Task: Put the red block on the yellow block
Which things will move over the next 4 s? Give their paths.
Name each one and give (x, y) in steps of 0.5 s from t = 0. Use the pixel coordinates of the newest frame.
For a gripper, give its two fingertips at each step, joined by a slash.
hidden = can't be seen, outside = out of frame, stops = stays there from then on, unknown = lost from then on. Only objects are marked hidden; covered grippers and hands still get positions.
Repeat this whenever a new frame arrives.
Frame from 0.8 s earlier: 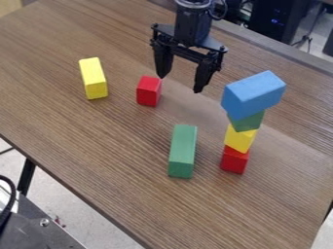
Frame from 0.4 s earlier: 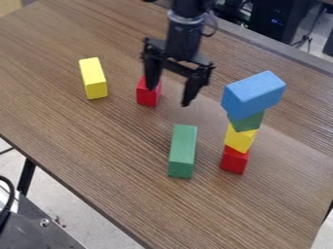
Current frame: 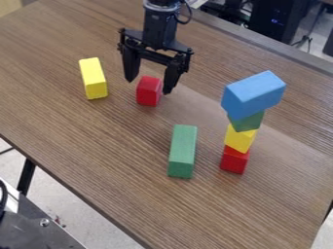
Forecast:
red cube: (149, 91) (149, 91) (149, 91) (146, 61) (124, 62) (102, 63) (89, 62) (91, 64) (96, 63)
black robot gripper: (130, 81)/(166, 94) (134, 85)/(162, 94) (136, 87)/(160, 94) (132, 59)/(160, 63) (110, 61)/(138, 62) (88, 63)/(116, 62) (73, 62)/(104, 60) (89, 54)/(124, 56) (121, 39)/(159, 48)

